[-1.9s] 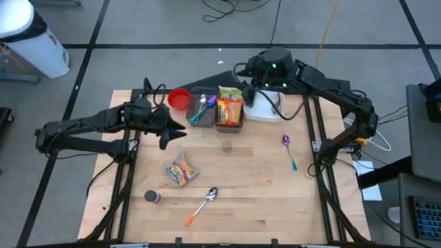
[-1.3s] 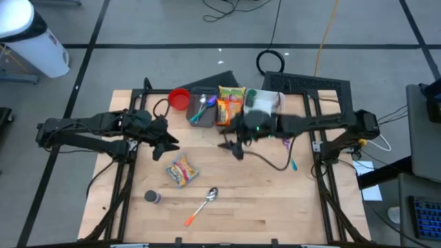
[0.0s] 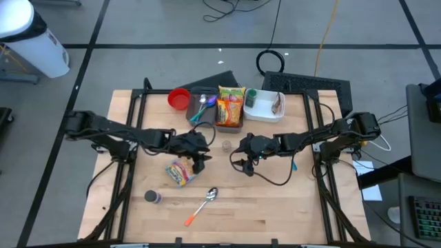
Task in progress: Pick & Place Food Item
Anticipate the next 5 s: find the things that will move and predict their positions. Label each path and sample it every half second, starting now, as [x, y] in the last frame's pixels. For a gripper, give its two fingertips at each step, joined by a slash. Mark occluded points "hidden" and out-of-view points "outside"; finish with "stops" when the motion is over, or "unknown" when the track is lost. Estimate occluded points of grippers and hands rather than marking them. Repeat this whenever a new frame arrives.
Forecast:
robot's left gripper: [211, 151]/[212, 158] [212, 143]/[215, 153] [215, 140]/[219, 150] [206, 141]/[210, 149] [190, 120]/[193, 127] [184, 129]/[187, 136] [192, 134]/[195, 143] [208, 145]/[210, 154] [217, 145]/[220, 159] [223, 145]/[227, 159] [226, 142]/[231, 155]
robot's right gripper: [232, 163]/[235, 153] [234, 163]/[236, 153] [234, 160]/[237, 150] [233, 159]/[237, 150] [229, 152]/[233, 143] stops

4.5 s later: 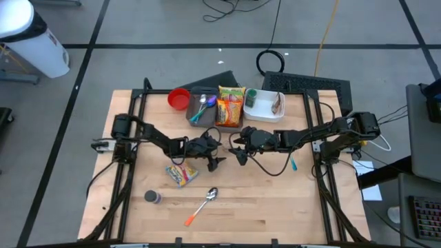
small glass shaker jar: [227, 146] [227, 146] [227, 146] [226, 146] [225, 145] [220, 143] [217, 141] [218, 140] [219, 139] stops
robot's left gripper: [223, 145]/[227, 159] [226, 142]/[231, 155] [227, 141]/[232, 154] [227, 144]/[231, 151] [228, 144]/[231, 150] [224, 144]/[225, 152] [221, 147]/[220, 153] [219, 147]/[218, 154] [222, 142]/[223, 150] [223, 139]/[225, 147] [223, 137]/[225, 146]
robot's right gripper: [229, 149]/[234, 142] [229, 149]/[234, 142] [229, 147]/[234, 139] [229, 147]/[234, 139] [229, 147]/[234, 139] [234, 141]/[238, 134] [231, 142]/[231, 132] [232, 145]/[229, 132] [226, 139]/[225, 128] [221, 142]/[220, 131] [220, 140]/[220, 129]

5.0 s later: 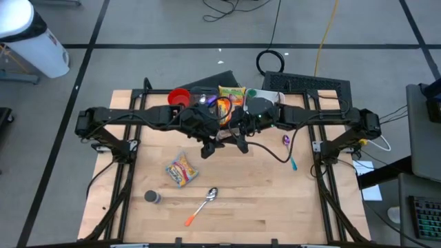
small glass shaker jar: [221, 136] [221, 136] [221, 136] [222, 136] [232, 125] [258, 106] [262, 109] [265, 109] [263, 103] stops
robot's left gripper: [223, 137]/[225, 146] [223, 137]/[225, 146] [223, 137]/[225, 146] [226, 136]/[227, 148] [220, 126]/[222, 138] [201, 105]/[204, 116] [194, 112]/[195, 122] [199, 116]/[200, 124] [207, 112]/[210, 119] stops
robot's right gripper: [220, 140]/[220, 129] [221, 139]/[221, 131] [221, 139]/[221, 132] [221, 139]/[220, 132] [229, 128]/[230, 121] [246, 109]/[249, 102] [250, 114]/[255, 109] [256, 105]/[261, 101] [257, 102]/[261, 98] stops

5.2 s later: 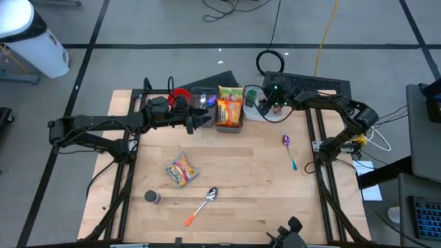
robot's left gripper: [209, 111]/[212, 118] [209, 111]/[212, 117] [209, 111]/[212, 117] [209, 111]/[212, 117] [209, 111]/[212, 117] [209, 110]/[212, 117] [210, 119]/[209, 126] [197, 141]/[197, 151] [201, 164]/[202, 173] [217, 177]/[220, 189] [224, 171]/[226, 184]
robot's right gripper: [259, 101]/[264, 97] [258, 101]/[262, 97] [258, 101]/[262, 97] [257, 100]/[263, 94] [256, 95]/[262, 89] [255, 84]/[261, 80] [243, 102]/[246, 97] [237, 135]/[239, 127] [245, 171]/[245, 162] [249, 178]/[249, 169] [263, 158]/[265, 150]

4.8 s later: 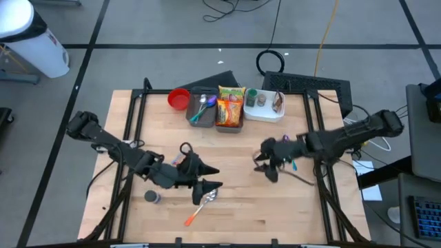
robot's left gripper: [221, 172]/[224, 185] [226, 169]/[226, 181] [217, 145]/[216, 157] [208, 135]/[207, 147] [210, 129]/[211, 140] stops
robot's right gripper: [254, 170]/[255, 161] [272, 135]/[275, 128] [281, 131]/[286, 126] [285, 136]/[290, 131] [286, 138]/[291, 133] [286, 140]/[291, 134] [283, 139]/[288, 134] [285, 140]/[289, 136] [287, 141]/[289, 138] [288, 139]/[288, 139] [283, 138]/[283, 138]

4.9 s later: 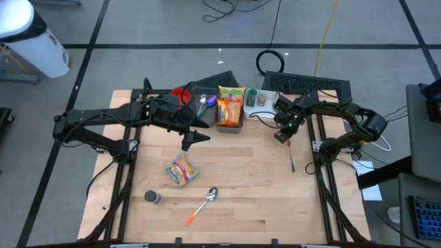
iridescent purple and blue spoon: [290, 153] [274, 149] [243, 141] [240, 136] [237, 132] [236, 133] [236, 132] [236, 131] [219, 120] [206, 110] [202, 103]
robot's left gripper: [210, 127]/[211, 138] [210, 126]/[211, 138] [219, 139]/[219, 149] [231, 143]/[230, 151] [233, 143]/[233, 149] [235, 142]/[235, 143] [235, 144]/[235, 144] [233, 140]/[233, 140] [220, 130]/[220, 130] [202, 116]/[202, 116] [198, 105]/[198, 106]
robot's right gripper: [285, 139]/[285, 139] [273, 131]/[273, 131] [248, 120]/[248, 120] [245, 112]/[245, 112] [245, 111]/[245, 111] [244, 115]/[244, 115] [244, 114]/[244, 114] [247, 110]/[248, 106] [258, 96]/[260, 90] [254, 103]/[257, 98] [251, 105]/[254, 100]

